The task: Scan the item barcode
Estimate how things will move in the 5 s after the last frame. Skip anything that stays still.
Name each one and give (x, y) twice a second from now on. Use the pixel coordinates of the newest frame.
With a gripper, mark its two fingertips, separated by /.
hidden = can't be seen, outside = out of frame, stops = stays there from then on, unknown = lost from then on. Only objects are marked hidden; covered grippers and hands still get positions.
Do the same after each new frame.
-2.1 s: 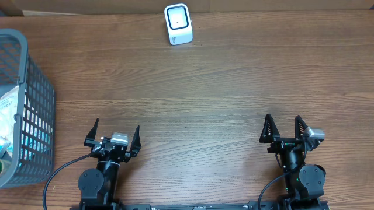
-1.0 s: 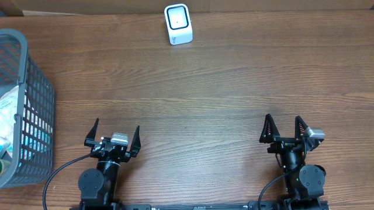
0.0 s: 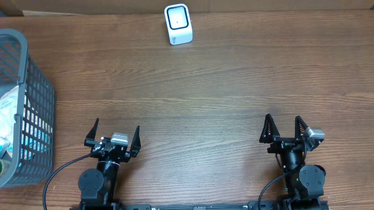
robot's left gripper: (100, 120)/(132, 126) (100, 120)/(132, 126) (100, 120)/(132, 126) (100, 120)/(132, 126) (103, 121)/(135, 126) (92, 104)/(129, 109) (94, 61)/(131, 66) outside/(8, 82) outside outside outside

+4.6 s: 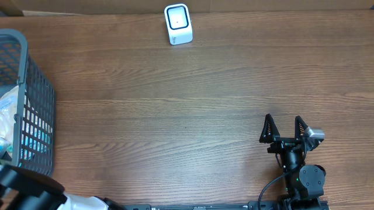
small jar with green lid: (2, 167) (2, 167) (2, 167) (2, 167) (3, 163) (3, 158) (3, 155) hidden hidden hidden (129, 41)
robot's left gripper: outside outside outside outside outside outside/(3, 153) outside outside outside (31, 18)/(40, 6) (128, 48)/(143, 45)

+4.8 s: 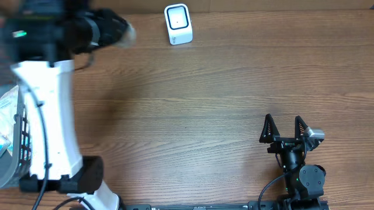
small jar with green lid: (124, 34) (137, 52) (151, 69) (156, 82) (160, 95) (165, 103) stops
robot's left gripper: (109, 38)/(124, 33) (148, 65)/(162, 65) (150, 64)/(163, 65) (148, 77)/(162, 76) (156, 95)/(168, 95) (153, 102)/(174, 104) (153, 86)/(177, 87) (52, 75)/(88, 53) outside (3, 152)/(8, 127) (9, 157)/(19, 138)

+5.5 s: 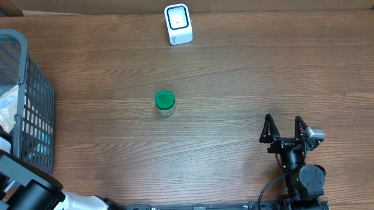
teal packet: (28, 142) (29, 141) (19, 117) (19, 72) (106, 57) (204, 90) (201, 98) stops
robot's left gripper: (20, 158)/(29, 145) (25, 150)/(25, 149) (14, 123)/(15, 122) outside (128, 44)/(128, 44) (200, 84)/(202, 84) (187, 88)/(203, 92) (73, 33)/(99, 25) outside outside/(1, 99) (14, 134)/(30, 118)

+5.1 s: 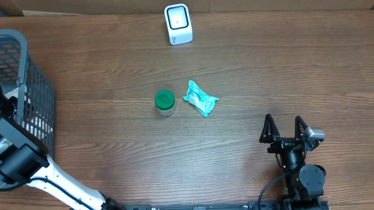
robot's left gripper: (14, 134)/(30, 117) (18, 132)/(27, 123) (21, 122)/(21, 122) (12, 130)/(24, 117) (17, 152)/(31, 131) (20, 146)/(28, 134) (18, 128)/(24, 117) (0, 98)/(6, 88) (8, 120)/(24, 104) outside/(19, 104) (10, 116)/(29, 104)

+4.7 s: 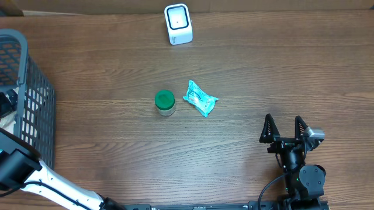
large white plastic pouch: (12, 116) (14, 117) (16, 118) (6, 96) (52, 71) (111, 44) (187, 84) (236, 110) (240, 115) stops
robot's left gripper: outside/(21, 103) (18, 115)/(30, 106) (30, 111)/(30, 111) outside outside (105, 17)/(105, 17) (222, 73)/(222, 73) (236, 94)/(241, 95) (238, 86)/(238, 86) (240, 85)/(240, 85) (237, 85)/(237, 85)

